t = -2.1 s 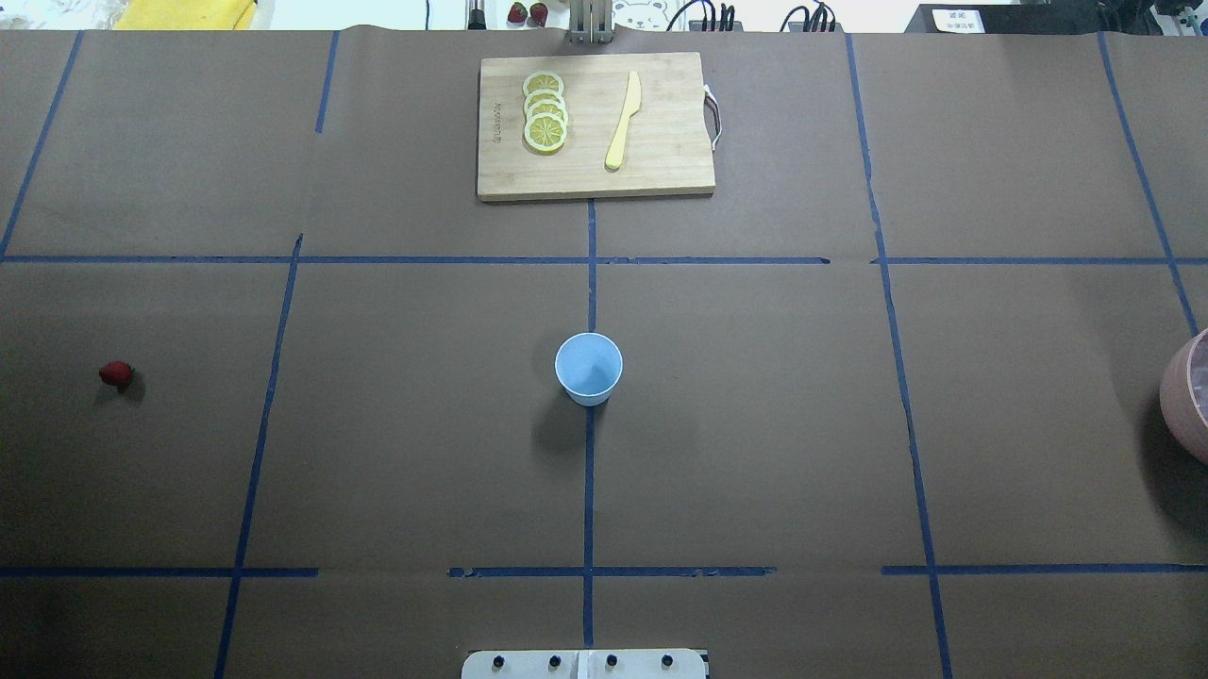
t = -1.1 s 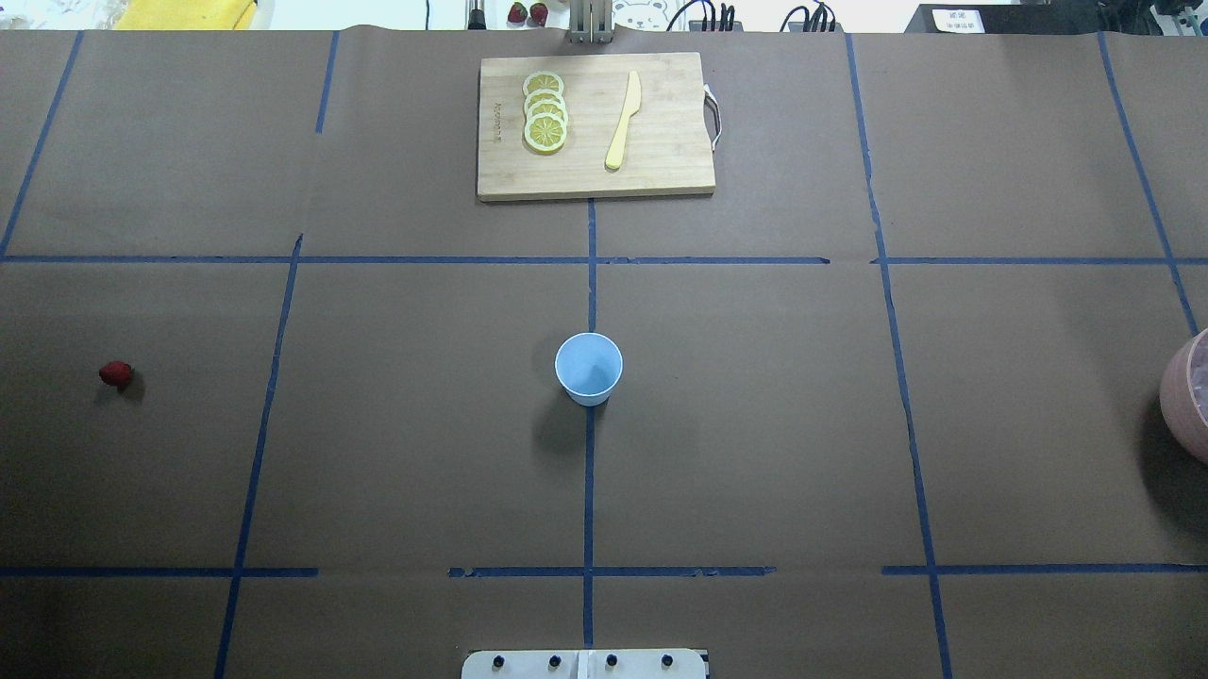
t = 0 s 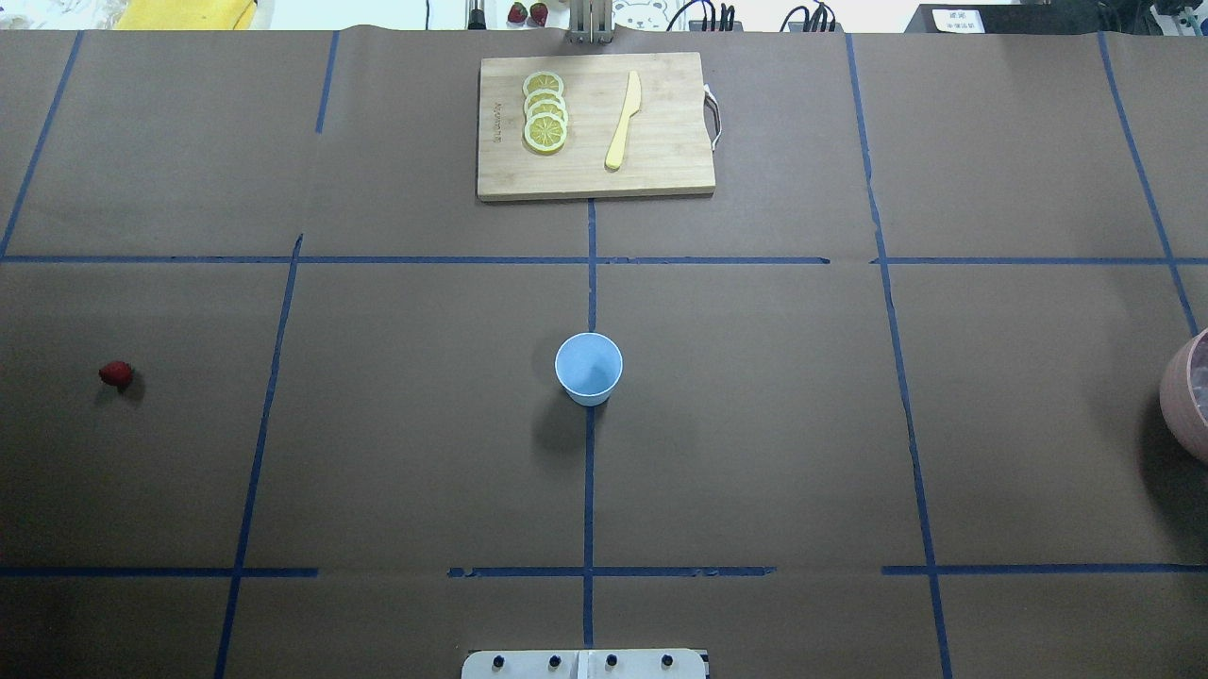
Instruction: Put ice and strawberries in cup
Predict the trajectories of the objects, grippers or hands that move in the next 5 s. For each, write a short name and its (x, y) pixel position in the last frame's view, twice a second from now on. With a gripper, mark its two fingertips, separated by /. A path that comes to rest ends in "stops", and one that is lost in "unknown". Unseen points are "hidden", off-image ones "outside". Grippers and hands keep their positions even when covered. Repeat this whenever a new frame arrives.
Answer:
clear ice cube: hidden hidden hidden hidden hidden hidden hidden hidden hidden (1017, 304) (845, 324)
robot gripper: outside outside outside outside outside outside outside outside outside (1008, 302)/(1027, 300) (836, 322)/(856, 321)

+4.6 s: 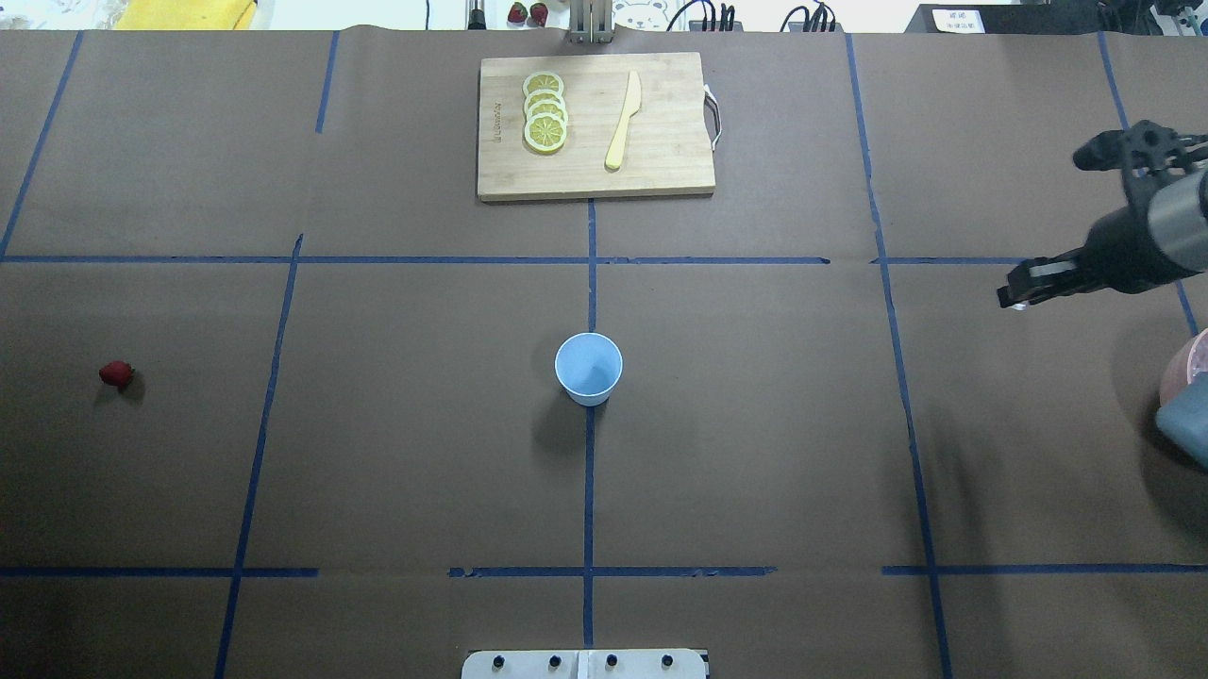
clear ice cube: (1017, 304) (810, 328) hidden hidden hidden hidden (583, 370) stops
robot gripper: (1008, 302)/(1027, 300) (800, 326)/(820, 326) (667, 342)/(687, 342) (581, 352)/(600, 352) (574, 356)/(598, 356) (581, 345)/(608, 345) (590, 332)/(620, 332) (760, 319)/(790, 316) (955, 330)/(983, 322) (1122, 357)/(1144, 348) outside

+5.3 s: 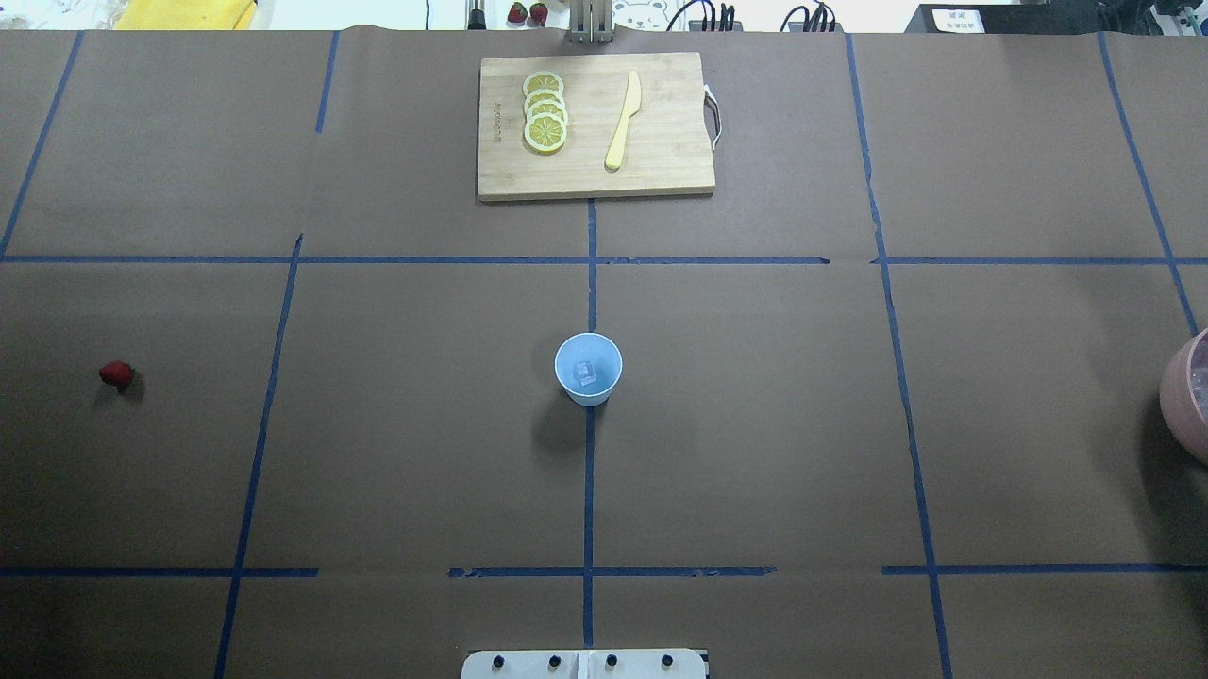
clear ice cube: hidden hidden hidden hidden hidden hidden hidden (1192, 280) (1023, 257) hidden hidden
robot gripper: outside outside outside outside outside outside outside (1191, 287)/(1199, 278) (1018, 264)/(1034, 256) (828, 283)/(847, 279) (710, 312)/(729, 310)

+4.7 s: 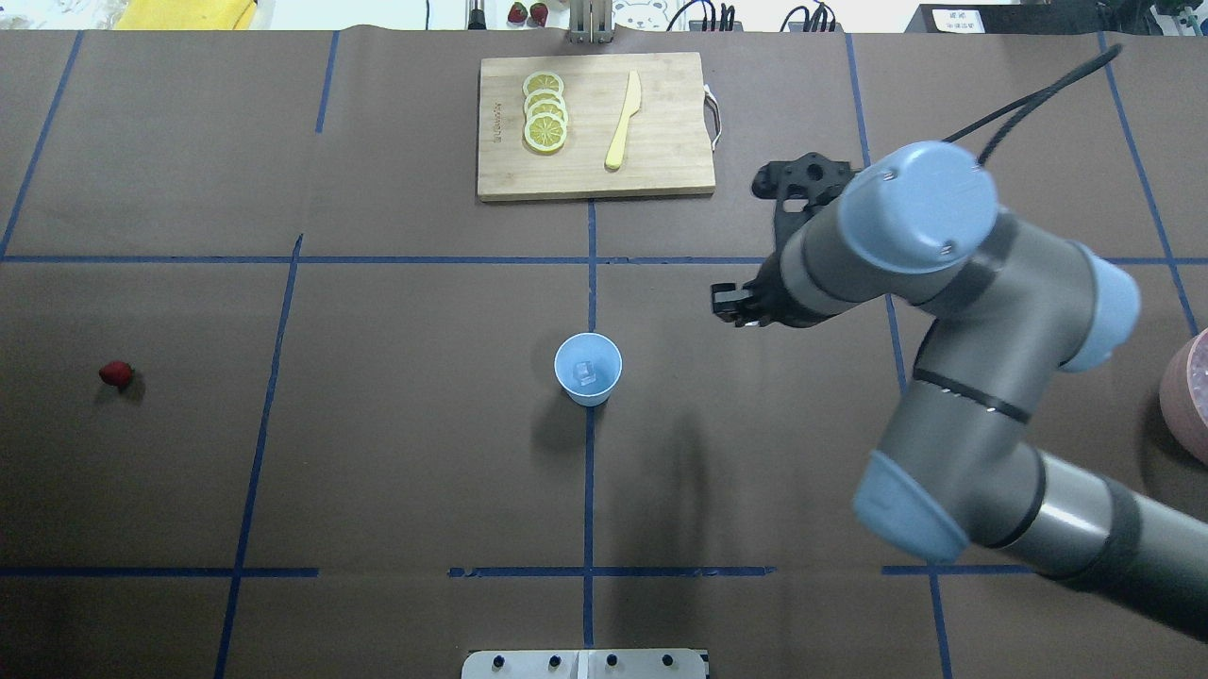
robot gripper: (740, 302)/(759, 300) (686, 320)/(705, 319) (633, 339)/(651, 338) (579, 357)/(598, 357) (573, 355)/(602, 355) (626, 329)/(656, 328) (679, 307)/(710, 306) outside outside outside outside

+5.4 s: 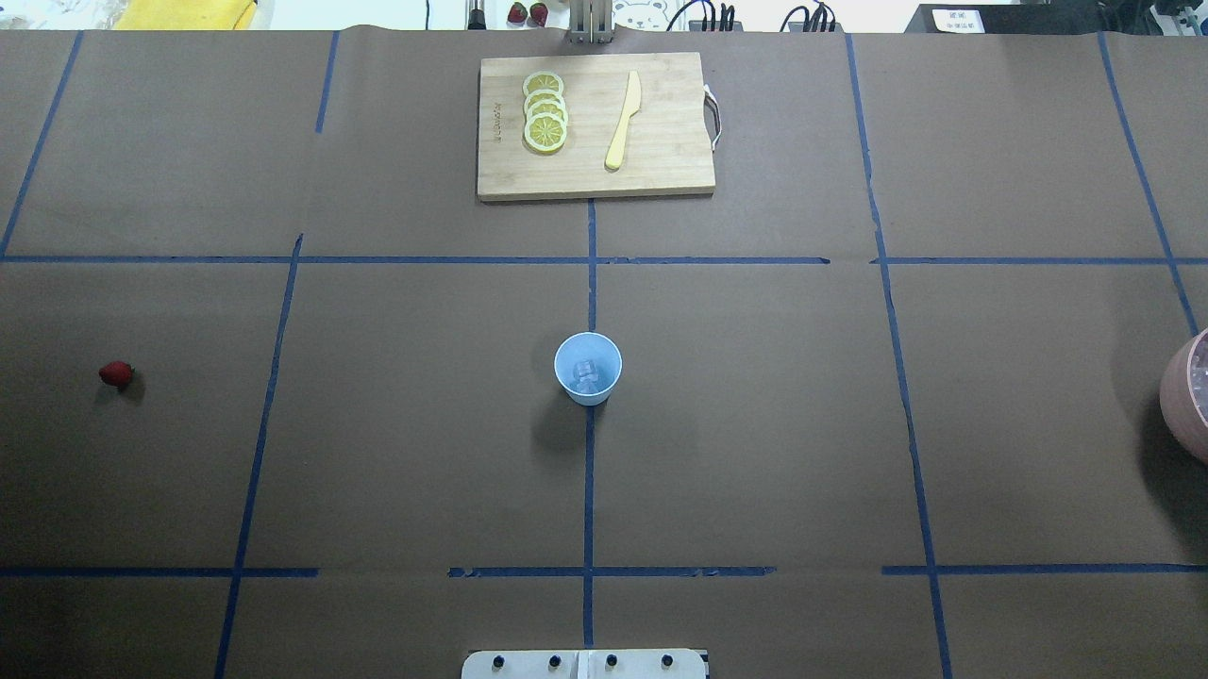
robot gripper: outside outside outside outside outside outside outside (1165, 262)/(1180, 251) (1040, 266)/(1055, 256) (873, 279)/(890, 270) (726, 300)/(745, 293)

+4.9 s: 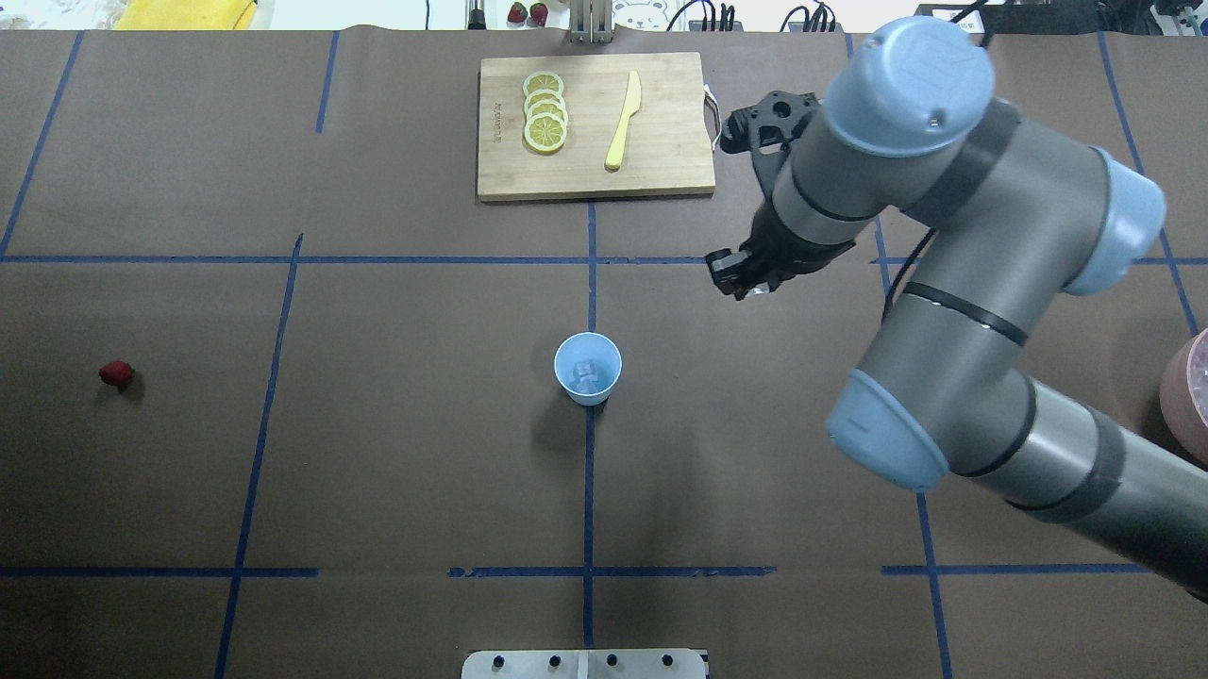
clear ice cube: (759, 289) hidden hidden (597, 368) stops
robot gripper: (749, 290)/(768, 283) (663, 325)/(682, 320) (581, 359)/(601, 355) (576, 364)/(606, 358) (597, 308)/(628, 306) (728, 219)/(758, 213) (898, 180)/(928, 172) (1034, 175)/(1063, 166) outside outside outside

